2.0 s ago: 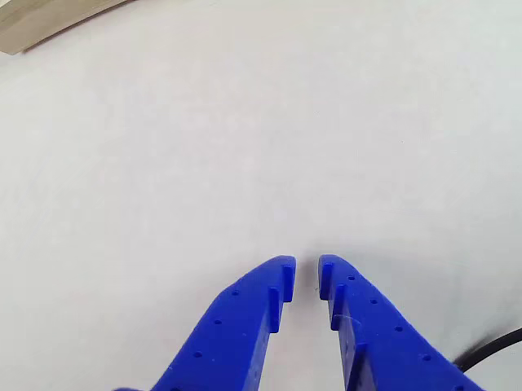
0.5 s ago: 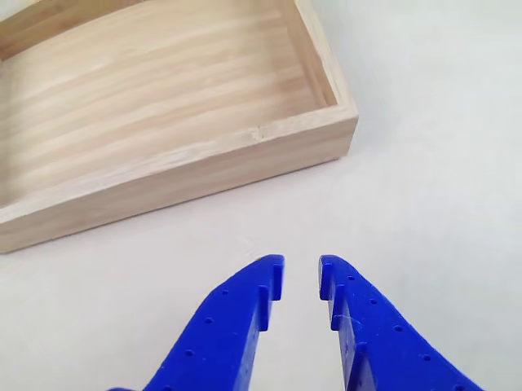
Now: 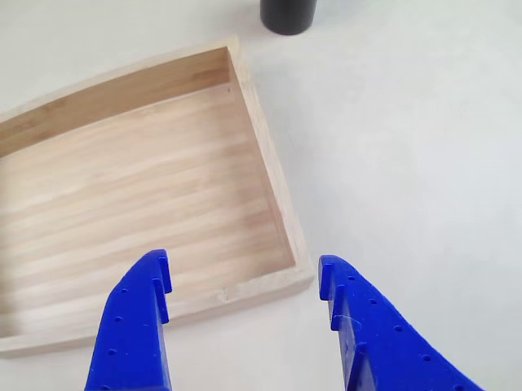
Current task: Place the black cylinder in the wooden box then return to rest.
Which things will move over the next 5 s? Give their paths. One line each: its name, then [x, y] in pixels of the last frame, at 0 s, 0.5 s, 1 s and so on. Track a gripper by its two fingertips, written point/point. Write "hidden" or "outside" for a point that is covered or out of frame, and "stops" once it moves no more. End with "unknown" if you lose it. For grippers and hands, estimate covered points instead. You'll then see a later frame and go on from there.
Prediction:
black cylinder: [289, 3] [280, 79] [271, 154] [256, 208] [230, 228] [218, 235] [215, 248] [213, 271] [217, 285] [231, 285] [245, 286]
blue robot gripper: [159, 254]/[326, 260] [148, 255]/[326, 260] [137, 256]/[326, 260] [128, 257]/[326, 260] [122, 257]/[326, 260] [119, 257]/[326, 260] [119, 257]/[326, 260] [119, 257]/[326, 260] [126, 257]/[327, 260] [144, 256]/[329, 260] [162, 255]/[330, 260]

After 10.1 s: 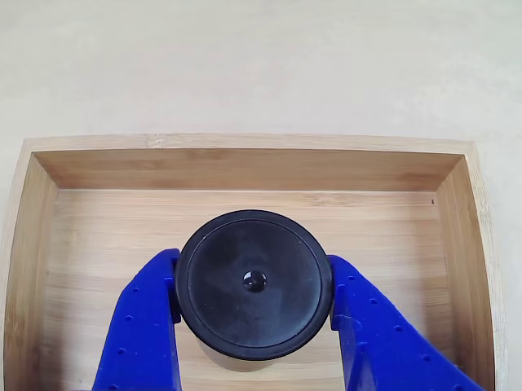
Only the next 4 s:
black cylinder: [253, 288] [250, 293] [252, 315] [253, 337] [253, 304] [252, 192] [251, 80] hidden hidden
blue robot gripper: [173, 254]/[331, 260] [168, 254]/[328, 260] [160, 254]/[327, 260] [152, 255]/[327, 260] [171, 256]/[326, 260] [230, 259]/[326, 260] [290, 262]/[326, 260] [302, 263]/[326, 260] [302, 263]/[326, 260]

